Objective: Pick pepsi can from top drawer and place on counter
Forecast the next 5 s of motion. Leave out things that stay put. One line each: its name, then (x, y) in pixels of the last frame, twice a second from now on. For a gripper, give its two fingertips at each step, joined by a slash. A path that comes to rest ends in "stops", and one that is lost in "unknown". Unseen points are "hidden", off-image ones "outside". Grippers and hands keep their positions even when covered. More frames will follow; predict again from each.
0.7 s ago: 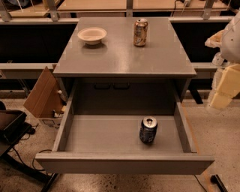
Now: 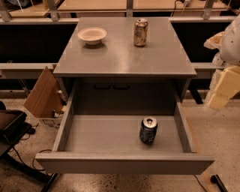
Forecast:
blue pepsi can: (149, 130) (149, 130) (149, 130) (149, 130) (149, 130) (149, 130) (149, 130) (148, 129) (143, 123) (136, 109) (134, 64)
white gripper with cream fingers: (208, 111)/(205, 45) (193, 119)/(198, 62) (179, 127)/(191, 80) (167, 130)/(181, 89) (159, 136)/(171, 97) (158, 138)/(167, 98) (157, 140)/(163, 99) (148, 134)/(151, 112) (141, 128)/(144, 112) (133, 114)/(138, 99) (128, 68)/(136, 56)

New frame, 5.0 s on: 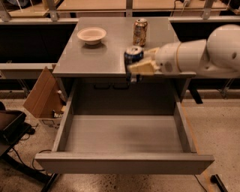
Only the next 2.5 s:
blue pepsi can: (134, 64) (142, 39) (154, 36) (164, 45) (170, 55) (171, 55)
white gripper with cream fingers: (128, 68)/(136, 56) (135, 42)/(144, 33) (146, 38)/(155, 32) (156, 47)/(165, 41) (162, 60)/(171, 52) (163, 59)/(171, 52)

